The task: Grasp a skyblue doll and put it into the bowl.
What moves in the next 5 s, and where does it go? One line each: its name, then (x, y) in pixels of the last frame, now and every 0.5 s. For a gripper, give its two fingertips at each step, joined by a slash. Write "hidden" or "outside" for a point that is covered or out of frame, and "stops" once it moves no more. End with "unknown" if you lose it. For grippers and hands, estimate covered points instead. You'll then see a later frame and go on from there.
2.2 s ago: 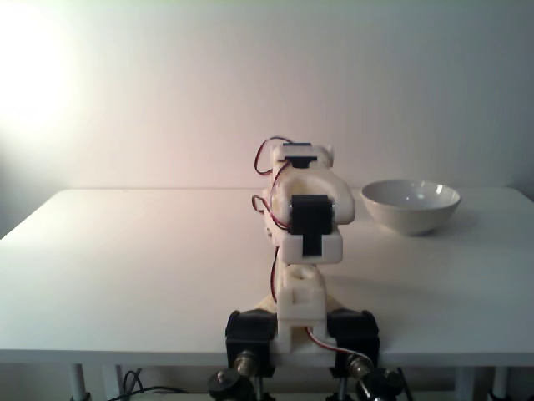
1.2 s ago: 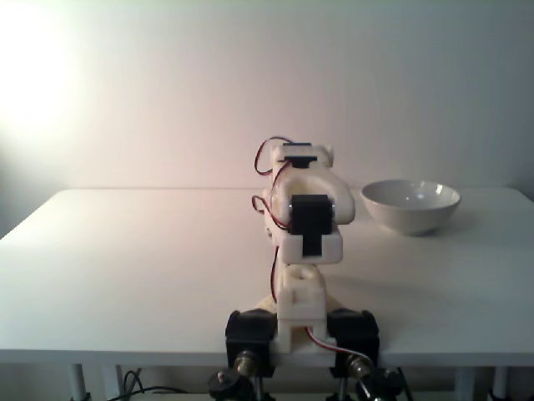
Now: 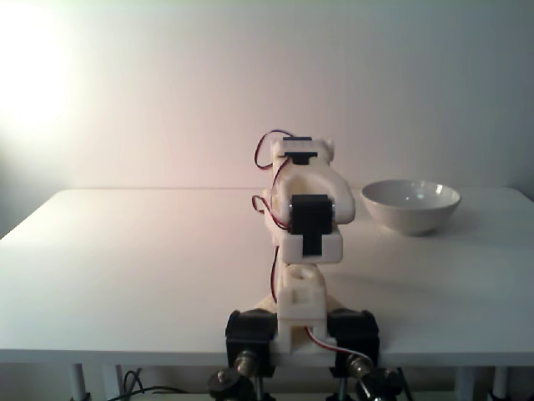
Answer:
white robot gripper: (298, 246)/(291, 246) (299, 229)/(292, 229) (313, 177)/(306, 177) (329, 129)/(320, 129) (342, 118)/(306, 113) (347, 130)/(282, 105) (338, 154)/(269, 124) (327, 180)/(259, 150) (331, 210)/(264, 186) (325, 211)/(282, 202) (318, 208)/(295, 207)

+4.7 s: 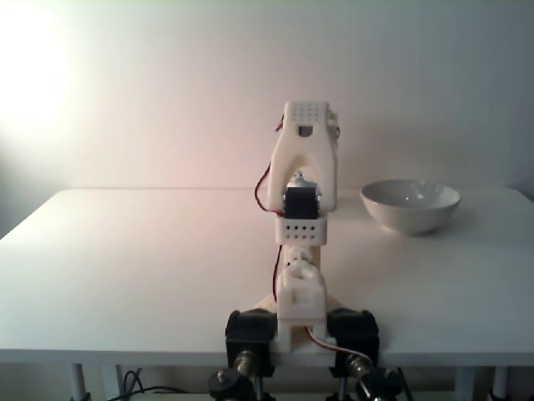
sky-blue plush doll: (305, 196) (305, 193) (306, 153) (315, 120) (356, 113) (393, 111) (408, 131) (408, 153) (402, 156) (405, 182) (405, 200)
white robot gripper: (321, 211)/(290, 208) (315, 206)/(299, 206) (318, 167)/(302, 167) (327, 134)/(311, 134) (368, 125)/(352, 125) (404, 121)/(388, 121) (419, 142)/(402, 141) (420, 164)/(402, 162) (419, 168)/(392, 164) (417, 171)/(367, 153) (417, 171)/(351, 135)

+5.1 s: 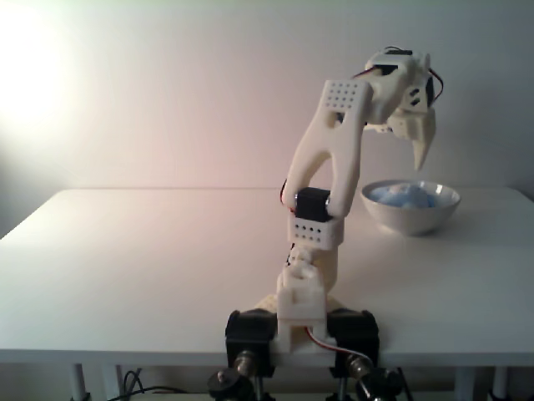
white robot gripper: (417, 170)/(350, 133) (419, 155)/(350, 123) (370, 110)/(316, 84) (322, 64)/(282, 45) (304, 57)/(285, 53) (302, 85)/(292, 84) (300, 135)/(293, 135) (300, 185)/(293, 185) (299, 221)/(293, 221) (299, 235)/(292, 235) (299, 243)/(292, 243)

